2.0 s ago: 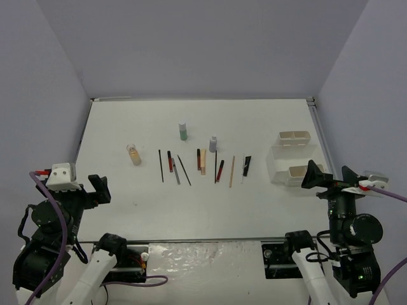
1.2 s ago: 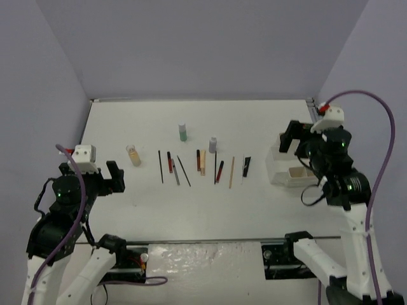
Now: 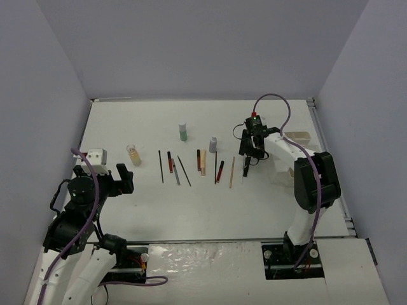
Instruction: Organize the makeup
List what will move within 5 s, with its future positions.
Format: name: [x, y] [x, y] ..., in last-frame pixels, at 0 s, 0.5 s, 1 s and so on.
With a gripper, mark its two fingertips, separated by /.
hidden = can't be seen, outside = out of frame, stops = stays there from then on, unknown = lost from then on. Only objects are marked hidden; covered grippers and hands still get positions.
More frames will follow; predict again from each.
black cosmetic tube: [247, 166] [247, 166] [247, 165] [260, 137] hidden hidden hidden hidden hidden hidden [297, 138]
robot's left gripper: [104, 172]/[132, 171] [105, 173]/[132, 172] [105, 173]/[132, 172] [104, 173]/[132, 172] [102, 173]/[129, 171] [99, 173]/[127, 171] [100, 173]/[127, 171] [100, 173]/[127, 171] [106, 171]/[133, 170] [146, 161]/[171, 161] [189, 166]/[210, 167]
robot's right gripper: [243, 155]/[253, 156] [246, 161]/[253, 162] [248, 161]/[251, 161] [265, 126]/[268, 127] [313, 108]/[317, 110] [310, 112]/[313, 114] [308, 119]/[311, 121] [302, 123]/[314, 129] [274, 114]/[294, 120] [258, 135]/[280, 141] [263, 145]/[286, 150]

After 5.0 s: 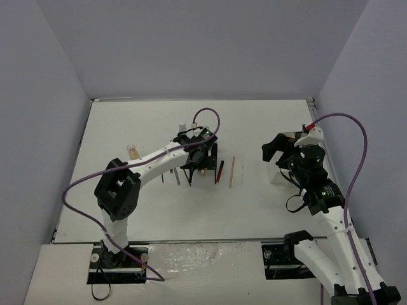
beige cosmetic tube: [203, 162] [203, 162] [203, 162] [203, 162] [203, 162] hidden hidden [244, 151] [246, 151] [250, 150] [262, 146]
robot's left gripper: [191, 168]/[211, 169] [198, 174]/[209, 175] [200, 174]/[207, 175] [202, 174]/[206, 175] [202, 174]/[205, 174] [202, 166]/[206, 167] [216, 169]/[219, 171] [230, 168]/[233, 171] [234, 165]/[237, 168] [236, 166]/[239, 169] [222, 156]/[242, 172]
robot's right gripper: [263, 146]/[287, 151] [264, 150]/[288, 155] [267, 150]/[291, 155] [268, 151]/[292, 157] [269, 151]/[293, 157] [266, 150]/[290, 154] [252, 146]/[272, 146] [246, 147]/[264, 147] [246, 147]/[259, 148] [250, 146]/[253, 146] [262, 140]/[264, 140]

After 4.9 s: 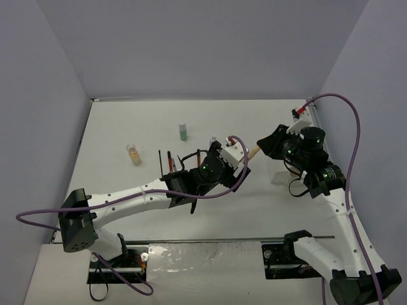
beige cosmetic tube: [256, 149] [301, 127] hidden hidden hidden hidden [303, 135] [303, 135] [303, 135] [303, 135] hidden
thin white makeup brush: hidden [243, 169] [243, 169] [243, 169] [243, 169] [243, 169] [243, 169] [243, 169] [241, 168] [248, 146] [279, 129]
robot's left gripper: [224, 157]/[243, 173] [152, 141]/[178, 146] [120, 160]/[147, 162] [117, 161]/[144, 163] stops
robot's right gripper: [259, 141]/[262, 142] [307, 118]/[310, 119] [315, 116]/[318, 118] [316, 119]/[319, 121] [308, 126]/[315, 129] [295, 119]/[313, 127] [247, 139]/[264, 141] [240, 160]/[251, 161] [241, 163]/[243, 163] [247, 144]/[249, 144] [288, 110]/[290, 110]

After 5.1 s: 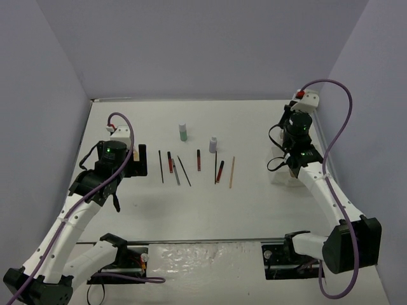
thin white makeup brush: [284, 127] hidden hidden hidden hidden [293, 133] [293, 133] [293, 133] [293, 133] hidden hidden
tan makeup pencil: [232, 172] [232, 172] [232, 172] [232, 172] [232, 172] [232, 172] [232, 172] [233, 170] [272, 125] hidden hidden
robot's right gripper: [289, 108]/[291, 109] [294, 108]/[295, 109] [291, 118]/[293, 118] [289, 124]/[294, 125] [272, 120]/[284, 123] [226, 159]/[240, 160] [226, 167]/[235, 169] [233, 166]/[235, 166] [271, 116]/[273, 117] [299, 109]/[301, 110] [300, 113]/[301, 113]

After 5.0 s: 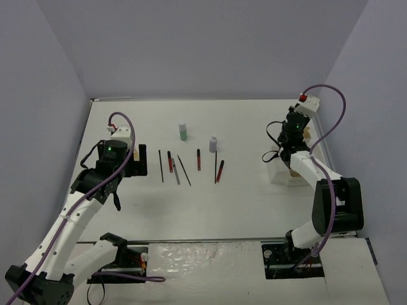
grey makeup pen: [176, 172] [176, 172] [176, 172] [176, 172] [176, 172] [176, 172] [176, 172] [176, 172] hidden [219, 146] [228, 146]
robot's left gripper: [116, 163]/[143, 164] [116, 163]/[143, 164] [116, 163]/[142, 164] [125, 166]/[150, 165] [156, 173]/[179, 171] [169, 183]/[184, 181] [176, 181]/[182, 180] [178, 180]/[180, 180] [196, 164]/[198, 164] [213, 160]/[215, 161] [220, 156]/[221, 157]
robot's right gripper: [300, 113]/[301, 113] [296, 124]/[298, 125] [294, 122]/[303, 126] [283, 117]/[307, 126] [277, 137]/[301, 144] [274, 148]/[298, 155] [274, 148]/[297, 156] [274, 148]/[298, 156] [257, 143]/[279, 144] [232, 144]/[247, 138] [228, 143]/[238, 138]

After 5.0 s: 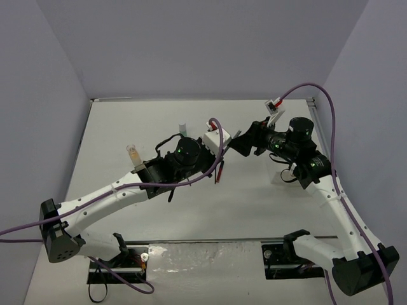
grey makeup pen: [228, 146] [232, 146] [260, 129] hidden hidden hidden [294, 135] stops
robot's left gripper: [221, 155]/[222, 157] [224, 154]/[227, 157] [194, 143]/[216, 156] [127, 150]/[154, 153] [121, 161]/[148, 162] [121, 161]/[147, 162] stops
robot's right gripper: [228, 143]/[238, 138] [232, 140]/[234, 139] [253, 129]/[255, 129] [296, 115]/[298, 116] [293, 121]/[295, 122] [284, 128]/[295, 132] [243, 117]/[268, 117] [208, 137]/[227, 130] [207, 145]/[220, 140] [209, 145]/[218, 140] [207, 143]/[214, 140]

